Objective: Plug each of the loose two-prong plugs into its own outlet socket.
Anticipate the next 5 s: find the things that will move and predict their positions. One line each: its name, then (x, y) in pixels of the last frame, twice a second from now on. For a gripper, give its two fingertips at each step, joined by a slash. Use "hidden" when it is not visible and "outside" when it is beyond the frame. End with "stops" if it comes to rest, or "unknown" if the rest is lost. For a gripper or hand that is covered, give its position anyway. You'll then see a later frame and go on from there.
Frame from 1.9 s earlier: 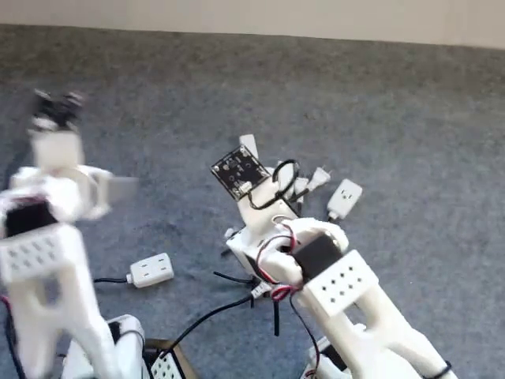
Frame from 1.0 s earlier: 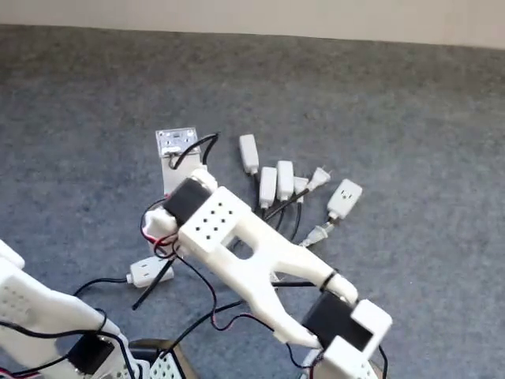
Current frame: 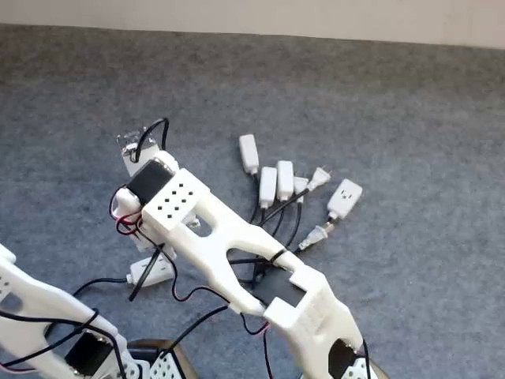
white two-prong plug with black cord: (162, 246) (160, 241) (156, 248) (156, 249) (156, 247) (154, 253) (141, 267) stops
right gripper: (155, 249)/(170, 245) (153, 244)/(169, 240) (149, 250)/(165, 246) (149, 251)/(164, 247) (149, 249)/(165, 246) (147, 256)/(163, 252) (134, 269)/(150, 265) stops

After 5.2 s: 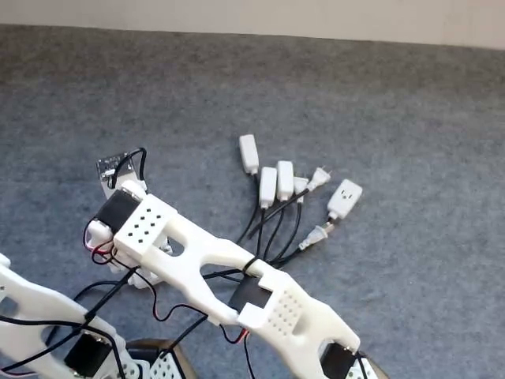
white outlet socket with black cord: (150, 272) (151, 268) (151, 268) (151, 269) (151, 269) (152, 269) hidden hidden hidden hidden (62, 156)
left gripper: outside outside outside outside (125, 263)/(147, 300) (144, 261)/(163, 305) (131, 250)/(143, 272) (17, 180)/(38, 189) (25, 163)/(47, 170) (33, 146)/(56, 150) (69, 138)/(92, 141)
right gripper: (137, 268)/(152, 263) (133, 260)/(150, 254) (214, 261)/(245, 249) (296, 263)/(341, 245) (377, 265)/(436, 240) (366, 262)/(417, 242) (359, 267)/(407, 252) (359, 267)/(406, 253) (358, 268)/(405, 255) stops

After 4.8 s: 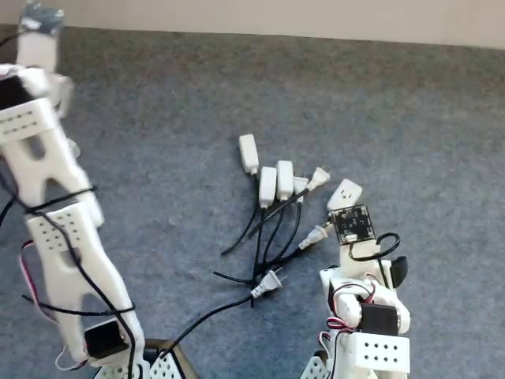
white outlet socket with black cord: (249, 154) (244, 151) (239, 148) (218, 141) (205, 136) (205, 136) (202, 134) (178, 129) (156, 128) (149, 129) (148, 130)
left gripper: (38, 136)/(62, 138) (117, 141)/(137, 145) (196, 146)/(213, 153) (205, 147)/(222, 154) (187, 137)/(204, 143) (188, 137)/(212, 140) (187, 142)/(215, 146) (162, 136)/(187, 138) (130, 127)/(158, 126) (137, 123)/(175, 121) (137, 134)/(174, 135)

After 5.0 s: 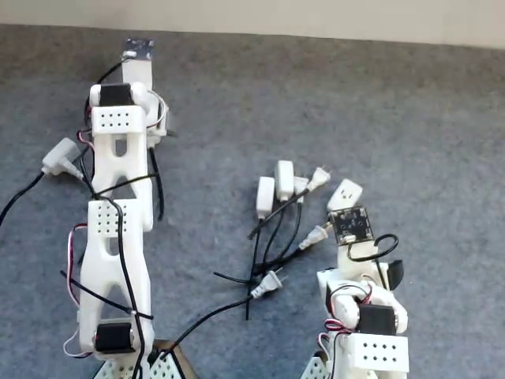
white outlet socket with black cord: (148, 130) (142, 130) (142, 130) (151, 131) (157, 131) (162, 168) (174, 222) (183, 240) stops
left gripper: (137, 134)/(174, 135) (131, 134)/(159, 137) (131, 135)/(154, 139) (140, 138)/(163, 142) (144, 137)/(166, 143) (144, 167)/(158, 186) (155, 217)/(164, 244) (168, 233)/(176, 259) (168, 226)/(181, 244) (160, 219)/(179, 228) (157, 219)/(176, 226)
right gripper: (355, 271)/(400, 261) (355, 271)/(400, 261) (355, 271)/(400, 261) (355, 271)/(400, 261) (355, 271)/(400, 261) (355, 271)/(400, 261) (355, 271)/(400, 261) (355, 271)/(400, 259) (364, 255)/(408, 244) (365, 231)/(405, 229) (331, 232)/(362, 243)

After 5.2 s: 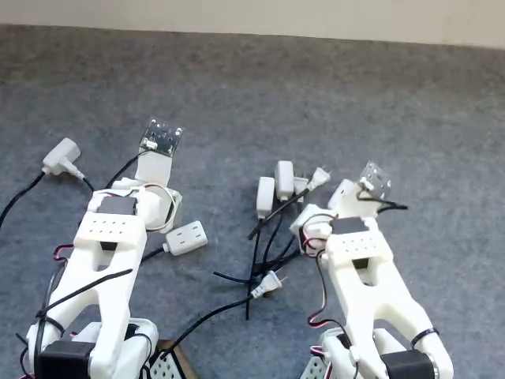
white two-prong plug with black cord: hidden hidden hidden (324, 212) hidden hidden hidden hidden (318, 179) (319, 179) hidden
right gripper: (317, 232)/(345, 249) (327, 225)/(346, 236) (357, 205)/(373, 211) (394, 177)/(414, 181) (339, 199)/(359, 205) (324, 215)/(344, 221) (330, 219)/(348, 225) (326, 214)/(342, 219) (345, 201)/(363, 205) (366, 196)/(387, 199) (334, 194)/(356, 196)

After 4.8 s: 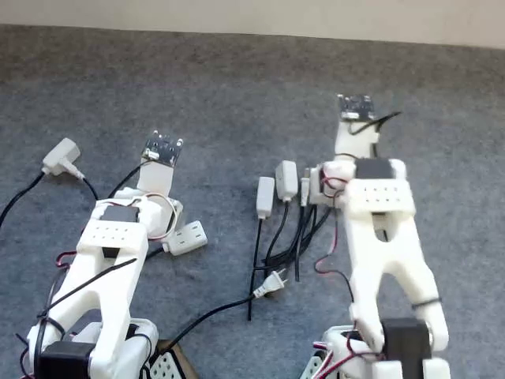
right gripper: (341, 193)/(362, 196) (324, 195)/(346, 197) (320, 196)/(338, 198) (346, 191)/(361, 188) (370, 225)/(383, 218) (376, 252)/(389, 244) (373, 251)/(386, 244) (370, 249)/(383, 241) (366, 247)/(379, 239) (362, 248)/(375, 240) (360, 253)/(373, 245)

